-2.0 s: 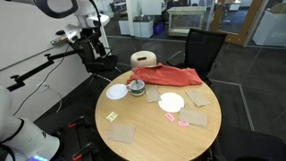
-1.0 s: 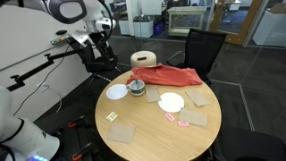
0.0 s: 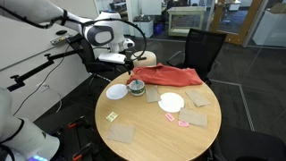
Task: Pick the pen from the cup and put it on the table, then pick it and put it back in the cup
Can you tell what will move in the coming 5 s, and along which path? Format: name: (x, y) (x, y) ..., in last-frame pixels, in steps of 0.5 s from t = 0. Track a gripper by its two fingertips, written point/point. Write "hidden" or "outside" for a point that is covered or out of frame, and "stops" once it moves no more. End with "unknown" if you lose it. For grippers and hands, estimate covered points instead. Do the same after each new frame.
green-capped marker pen: (137, 86) (137, 86) (137, 86) (137, 86) (137, 86) (137, 86) (137, 86) (137, 86) (137, 86) (137, 85) (136, 80)
gripper: (130, 74)/(117, 72) (130, 74)/(118, 72) (132, 75)/(120, 74) (136, 77)/(125, 78) (138, 79)/(128, 80) (140, 80)/(132, 81) (141, 82)/(135, 82) (142, 84)/(136, 84) (140, 85)/(136, 85) (139, 85)/(138, 85) (138, 77)/(136, 77)

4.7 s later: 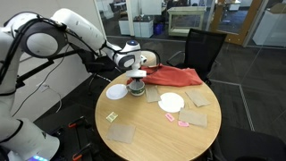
green-capped marker pen: (137, 83) (135, 77) (135, 80) (137, 88) (142, 101) (148, 108) (150, 116) (150, 128) (154, 132) stops
gripper: (139, 81)/(137, 81) (136, 74)/(134, 74) (133, 73)/(131, 73) (140, 83)/(138, 83) (146, 97)/(144, 96) (152, 104)/(150, 103) (154, 111)/(151, 111) (153, 124)/(151, 123) (156, 125)/(148, 123) (160, 115)/(146, 111) (159, 120)/(147, 113)

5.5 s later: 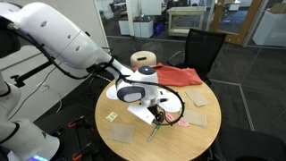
green-capped marker pen: (154, 132) (154, 132) (154, 132) (154, 132) (154, 132) (156, 133) (157, 124) (152, 104) (147, 91) (146, 81) (143, 76)
gripper: (159, 123)/(146, 116) (160, 124)/(148, 117) (163, 128)/(150, 121) (164, 132)/(151, 125) (163, 133)/(155, 128) (160, 131)/(159, 130) (160, 123)/(158, 122) (155, 101)/(153, 101) (150, 88)/(148, 88) (147, 80)/(146, 80) (144, 73)/(143, 73)

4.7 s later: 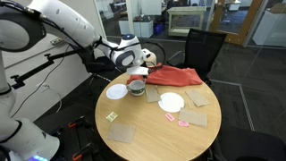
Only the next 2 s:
green-capped marker pen: (146, 78) (141, 76) (139, 78) (137, 82) (137, 85)
gripper: (147, 78)/(145, 78) (142, 72)/(141, 72) (140, 72)/(138, 72) (139, 75)/(137, 75) (141, 76)/(132, 76)

